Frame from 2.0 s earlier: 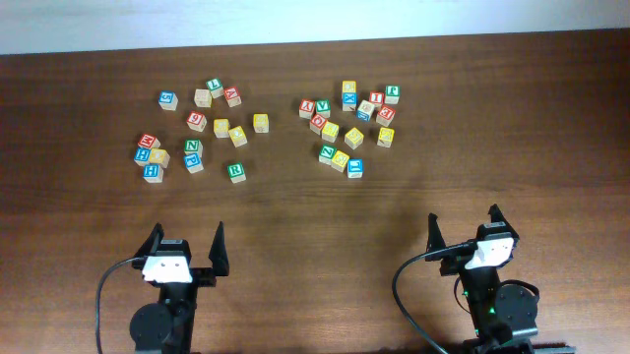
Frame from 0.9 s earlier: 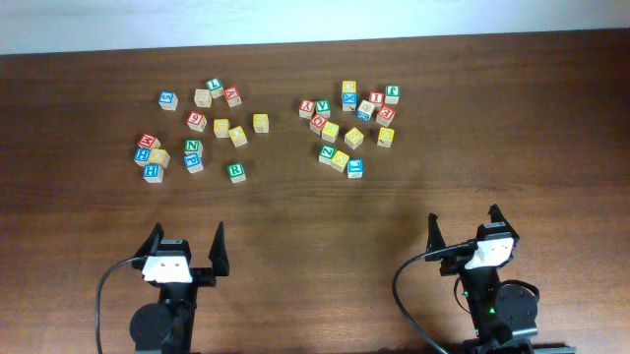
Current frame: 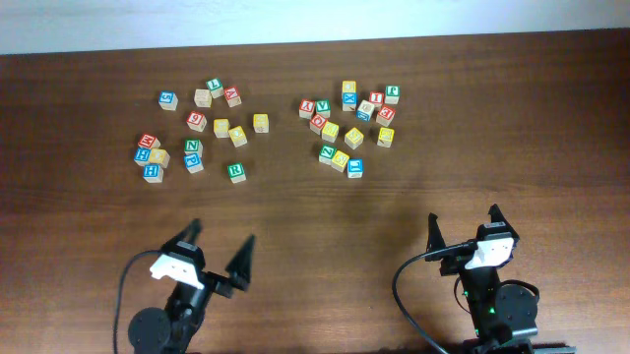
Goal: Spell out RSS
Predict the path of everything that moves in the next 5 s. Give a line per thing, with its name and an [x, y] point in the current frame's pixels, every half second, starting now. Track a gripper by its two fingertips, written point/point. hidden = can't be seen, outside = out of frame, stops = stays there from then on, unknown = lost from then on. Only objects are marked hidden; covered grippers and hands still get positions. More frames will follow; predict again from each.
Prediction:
green R block: [236, 173] [236, 173] [236, 173] [236, 173] hidden hidden hidden hidden [239, 179] [239, 185] [250, 205]
robot's left gripper: [202, 221]/[248, 237] [187, 213]/[241, 257] [172, 178]/[232, 205] [199, 205]/[249, 190] [201, 184]/[248, 171] [219, 185]/[254, 174] [227, 177]/[253, 169] [235, 175]/[248, 171] [234, 181]/[243, 179] [243, 185]/[252, 183] [249, 213]/[258, 213]

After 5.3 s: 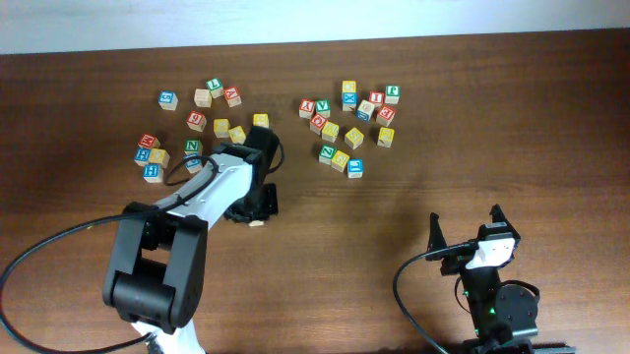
robot's left gripper: [251, 219]/[259, 218] [245, 217]/[266, 216] [228, 183]/[273, 178] [134, 184]/[179, 158] [107, 200]/[150, 168] [115, 199]/[156, 166] [205, 130]/[250, 121] [238, 110]/[282, 112] [237, 102]/[276, 103] [232, 111]/[277, 112] [232, 113]/[277, 114]
robot's right gripper: [434, 215]/[484, 209] [434, 215]/[484, 209] [434, 215]/[484, 209] [434, 215]/[484, 209] [408, 228]/[445, 206] [428, 221]/[465, 185] [414, 163]/[459, 157] [446, 167]/[494, 176] [425, 174]/[468, 184] [451, 172]/[498, 185] [460, 227]/[511, 238]

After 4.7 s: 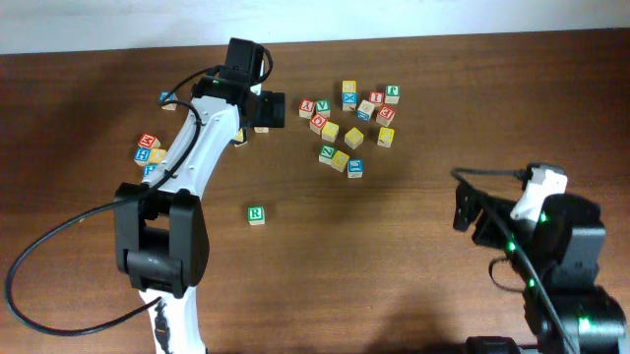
yellow S block: [261, 123] [261, 123] [261, 123] [261, 123] hidden hidden hidden hidden [272, 148] [281, 180] [288, 203]
robot's left gripper: [232, 112]/[277, 113] [233, 114]/[277, 115] [233, 115]/[277, 115] [248, 100]/[292, 101] [252, 117]/[284, 118] [257, 124]/[277, 125] [263, 128]/[275, 128] [269, 137]/[279, 136] [274, 150]/[282, 148] [293, 188]/[301, 186] [285, 212]/[294, 211]
robot's right gripper: [459, 192]/[509, 203] [464, 217]/[516, 227] [468, 205]/[520, 214] stops

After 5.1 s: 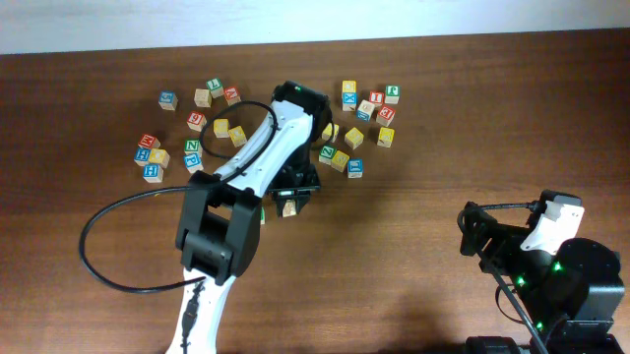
robot's left gripper: [285, 215]/[293, 214] [277, 227]/[286, 226] [293, 225]/[300, 221] [289, 232]/[293, 224] [283, 224]/[287, 213] [285, 224]/[290, 208] [289, 192]/[302, 178] [266, 195]/[290, 194] [273, 202]/[296, 205] [279, 209]/[291, 211] [279, 215]/[290, 217]

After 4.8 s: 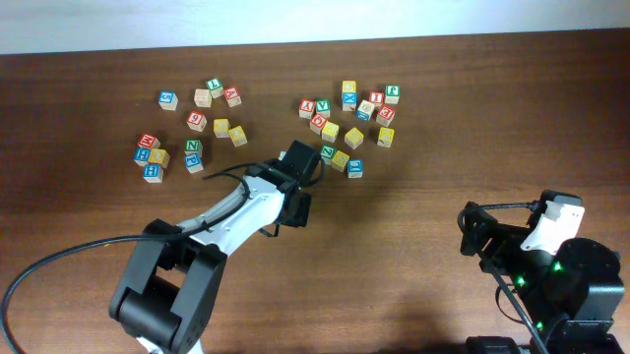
robot's left gripper: [279, 212]/[291, 214] [279, 213]/[288, 214] [275, 207]/[285, 207] [273, 212]/[283, 212] [272, 213]/[282, 212] [272, 212]/[283, 212] [272, 216]/[282, 215] [271, 215]/[281, 214] [269, 212]/[279, 211] [263, 217]/[281, 215] [268, 199]/[285, 198]

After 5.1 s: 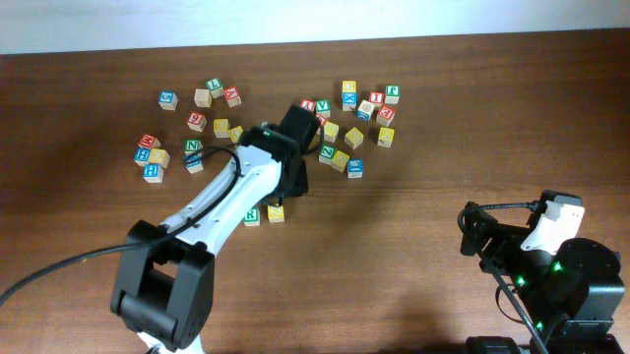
yellow S block: [353, 138] [353, 138] [353, 138] hidden hidden hidden hidden hidden hidden [324, 161] [311, 203]
robot's left gripper: [270, 190]/[288, 189] [299, 103]/[330, 105] [339, 88]/[371, 102] [342, 110]/[367, 137] [357, 129]/[375, 152] [358, 134]/[367, 144] [358, 134]/[366, 144] [357, 137]/[365, 144] [361, 102]/[371, 107] [324, 147]/[331, 149] [306, 206]/[312, 206]

